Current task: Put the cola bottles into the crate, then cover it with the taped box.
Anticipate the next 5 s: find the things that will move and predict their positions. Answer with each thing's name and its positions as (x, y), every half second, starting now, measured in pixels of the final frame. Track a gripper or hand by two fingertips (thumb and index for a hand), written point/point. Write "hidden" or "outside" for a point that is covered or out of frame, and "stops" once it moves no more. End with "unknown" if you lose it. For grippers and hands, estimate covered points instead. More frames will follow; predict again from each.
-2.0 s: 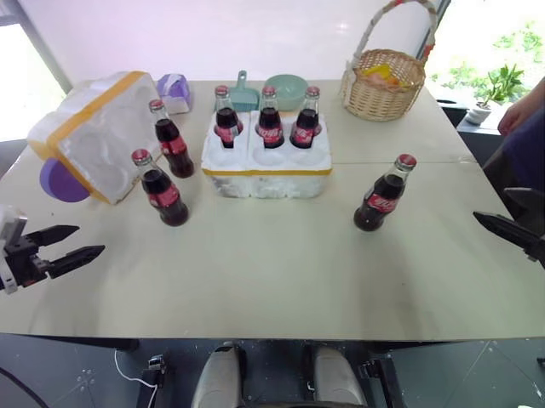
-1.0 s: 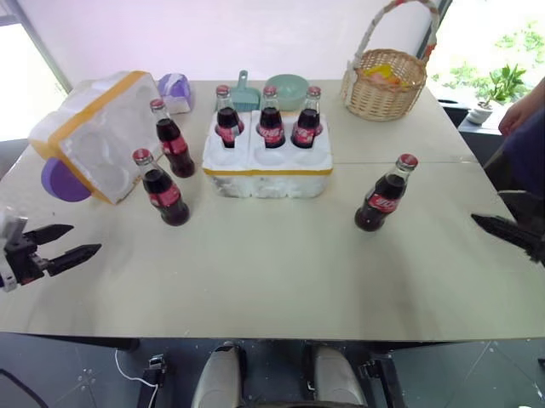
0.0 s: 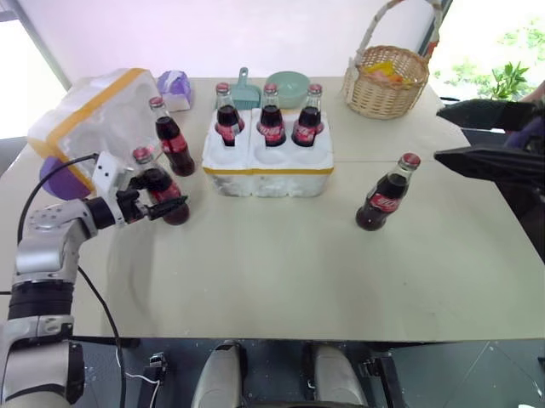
glass cola bottle: (162, 190) (162, 199) (232, 125) (289, 115) (289, 127) (278, 139) (286, 139) (286, 139) (286, 139) (285, 139) (279, 138)
glass cola bottle: (173, 140) (171, 139) (185, 134) (184, 133) (186, 133) (178, 133) (187, 133) (189, 130) (189, 132) (196, 131) (178, 127)
glass cola bottle: (386, 195) (386, 195) (399, 199) (399, 199) (401, 200) (395, 197) (399, 198) (399, 198) (398, 198) (398, 198) (394, 196)
white foam box with yellow tape: (99, 133) (97, 132) (110, 126) (108, 125) (110, 124) (103, 127) (112, 126) (110, 125) (111, 124) (109, 125) (100, 123)
left gripper: (187, 197)/(164, 174) (186, 204)/(167, 186) (261, 137)/(240, 116) (315, 126)/(295, 105) (310, 142)/(294, 123) (294, 144)/(272, 117) (194, 137)/(163, 118) (207, 137)/(178, 122) (202, 139)/(176, 125) (209, 142)/(186, 128) (193, 137)/(170, 126)
right gripper: (433, 155)/(436, 113) (428, 172)/(436, 131) (430, 191)/(447, 152) (430, 205)/(457, 172) (443, 208)/(473, 179) (422, 207)/(447, 173) (399, 205)/(422, 167) (394, 197)/(418, 161) (396, 194)/(422, 162) (396, 190)/(426, 158) (404, 189)/(432, 158)
human hand: (511, 130)/(504, 127) (510, 129)/(503, 126) (523, 142)/(516, 138) (523, 141)/(517, 137) (525, 142)/(519, 139) (517, 139)/(510, 135) (519, 144)/(513, 139) (519, 143)/(513, 139) (520, 143)/(514, 139) (520, 142)/(514, 138) (515, 137)/(508, 133)

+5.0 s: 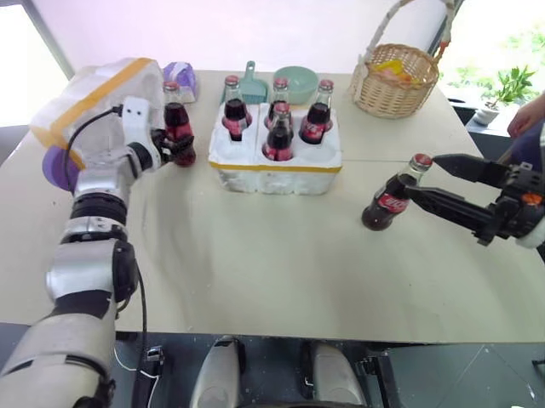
glass cola bottle: (178, 127) (204, 68) (232, 114) (236, 129) (232, 136) (236, 137) (233, 137) (233, 137) (227, 136) (231, 134) (223, 136)
glass cola bottle: (394, 196) (393, 194) (398, 196) (398, 196) (395, 196) (394, 196) (393, 196) (395, 194) (412, 117) (349, 100) (333, 104)
left gripper: (193, 137)/(170, 126) (226, 86)/(205, 74) (246, 134)/(230, 120) (254, 144)/(232, 126) (254, 168)/(234, 143) (259, 224)/(256, 184) (270, 218)/(265, 178) (272, 215)/(266, 174) (266, 206)/(256, 168) (258, 196)/(244, 161) (253, 193)/(237, 159)
right gripper: (404, 189)/(432, 158) (404, 201)/(432, 173) (408, 204)/(437, 178) (404, 202)/(435, 178) (401, 213)/(435, 194) (394, 221)/(433, 211) (381, 210)/(416, 200) (374, 194)/(401, 184) (385, 121)/(411, 107) (328, 105)/(355, 94) (313, 111)/(341, 98)
human hand: (515, 137)/(508, 133) (513, 135)/(507, 132) (519, 139)/(513, 134) (517, 139)/(511, 135) (514, 139)/(507, 135) (510, 140)/(503, 136) (508, 139)/(502, 134) (508, 138)/(502, 134) (506, 134)/(500, 131) (516, 133)/(509, 129) (505, 130)/(498, 127)

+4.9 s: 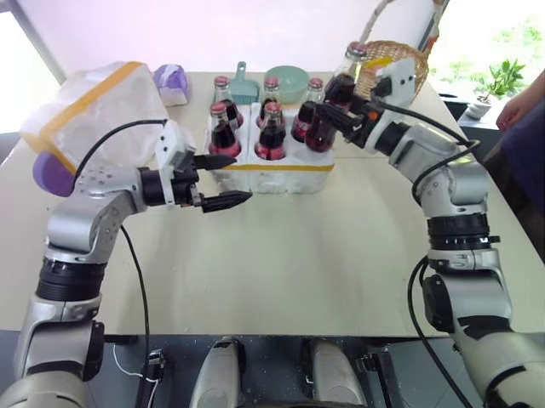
glass cola bottle: (335, 100) (324, 126) (313, 137) (315, 137) (318, 137) (318, 137) (318, 137) (321, 138) (319, 138) (320, 138) hidden
white foam box with yellow tape: (91, 128) (92, 126) (94, 125) (97, 124) (100, 123) (100, 123) (108, 119) (105, 73) (193, 40) (261, 53) (268, 83)
left gripper: (253, 194)/(238, 160) (251, 190)/(234, 157) (211, 183)/(192, 150) (130, 170)/(107, 139) (54, 159)/(28, 129) (80, 177)/(57, 141) (79, 168)/(65, 147) (78, 138)/(66, 118) (142, 104)/(130, 78) (186, 86)/(176, 60) (190, 108)/(180, 74)
right gripper: (315, 106)/(342, 94) (303, 139)/(329, 125) (313, 153)/(339, 133) (354, 160)/(377, 131) (394, 165)/(414, 128) (412, 161)/(440, 125) (412, 161)/(443, 126) (410, 175)/(440, 143) (414, 182)/(447, 155) (420, 183)/(455, 159) (422, 180)/(457, 158)
human hand: (504, 130)/(497, 127) (509, 131)/(502, 127) (510, 131)/(503, 127) (512, 130)/(506, 127) stops

